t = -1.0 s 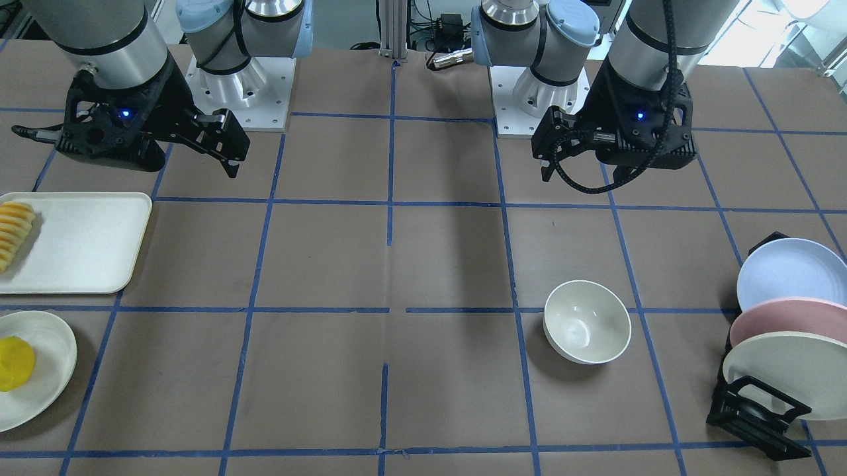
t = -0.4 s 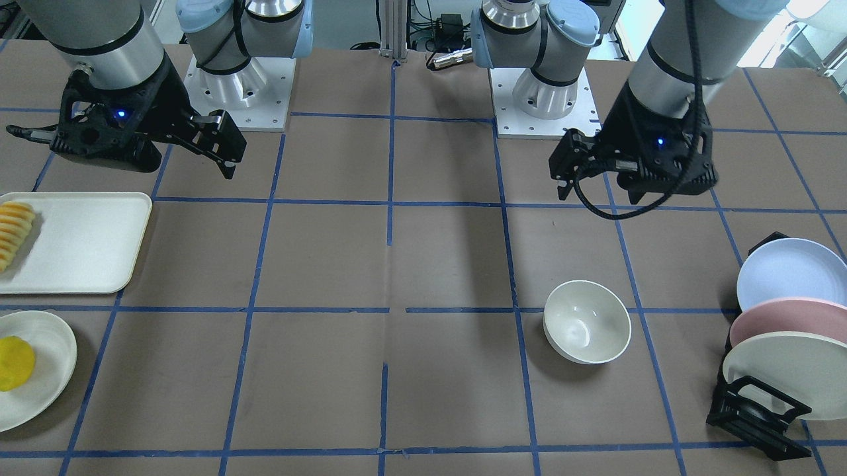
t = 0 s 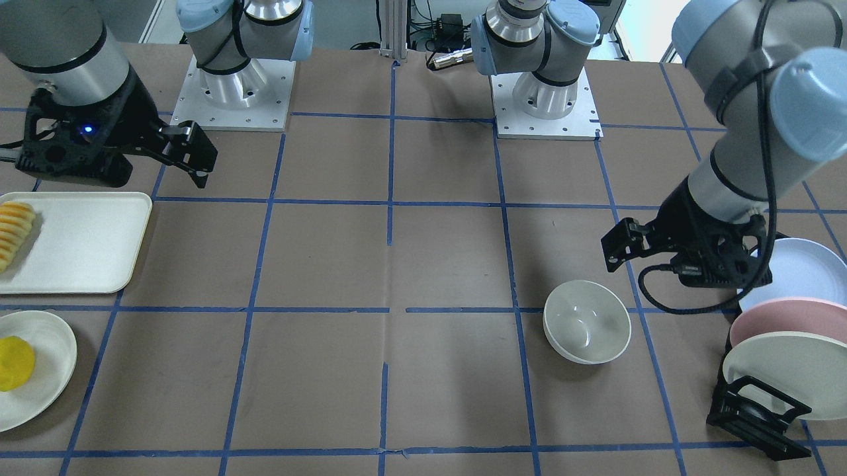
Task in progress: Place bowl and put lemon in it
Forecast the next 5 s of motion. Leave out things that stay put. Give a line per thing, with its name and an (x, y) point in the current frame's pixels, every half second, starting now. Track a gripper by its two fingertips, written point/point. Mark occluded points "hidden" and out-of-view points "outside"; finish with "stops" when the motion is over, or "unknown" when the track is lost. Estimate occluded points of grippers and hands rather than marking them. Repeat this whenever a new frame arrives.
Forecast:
white bowl: (586, 321) (586, 321) (586, 321) (586, 321) (573, 318) (540, 309) (487, 306) (434, 303) (393, 300) stops
yellow lemon: (12, 364) (12, 364) (12, 364) (12, 364) (12, 364) (12, 364) (11, 351) (11, 338) (33, 325) (137, 310) (240, 295)
robot's left gripper: (669, 266)/(610, 265) (674, 306)/(623, 306) (646, 323)/(602, 325) (629, 330)/(593, 331) (611, 330)/(609, 330) (576, 319)/(576, 319) (458, 311)/(458, 311) (431, 307)/(431, 307) (430, 312)/(427, 311) (481, 311)/(433, 303) (575, 245)/(517, 239)
robot's right gripper: (199, 186)/(130, 179) (88, 263)/(14, 258) (20, 312)/outside outside (19, 357)/outside (33, 358)/outside (27, 361)/outside (15, 344)/outside (39, 323)/outside (132, 295)/(88, 293) (268, 274)/(226, 268)

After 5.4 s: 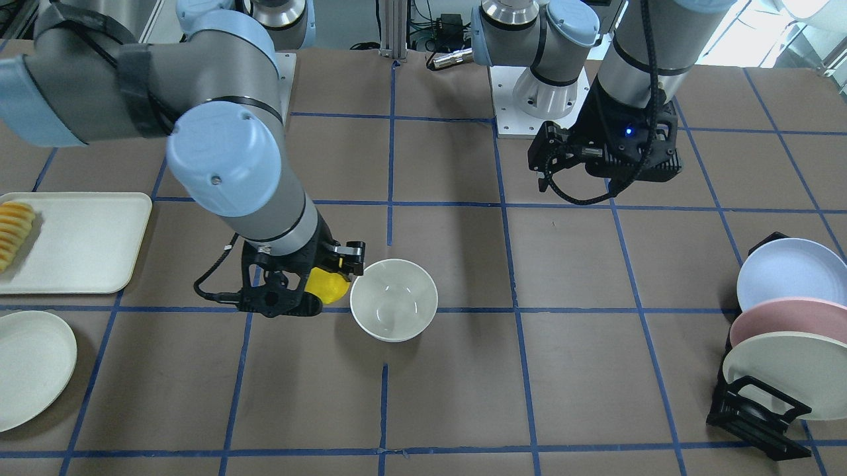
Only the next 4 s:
yellow lemon: (326, 283) (368, 305) (386, 313) (387, 313) (388, 312) (392, 310) stops
robot's left gripper: (606, 193)/(543, 189) (607, 181)/(543, 175) (612, 175)/(547, 168) stops
robot's right gripper: (348, 274)/(309, 272) (396, 295)/(359, 293) (407, 315)/(372, 314) (406, 307)/(373, 306) (405, 305)/(372, 303) (409, 301)/(377, 300) (416, 301)/(368, 299) (379, 278)/(323, 273) (262, 241)/(201, 224)

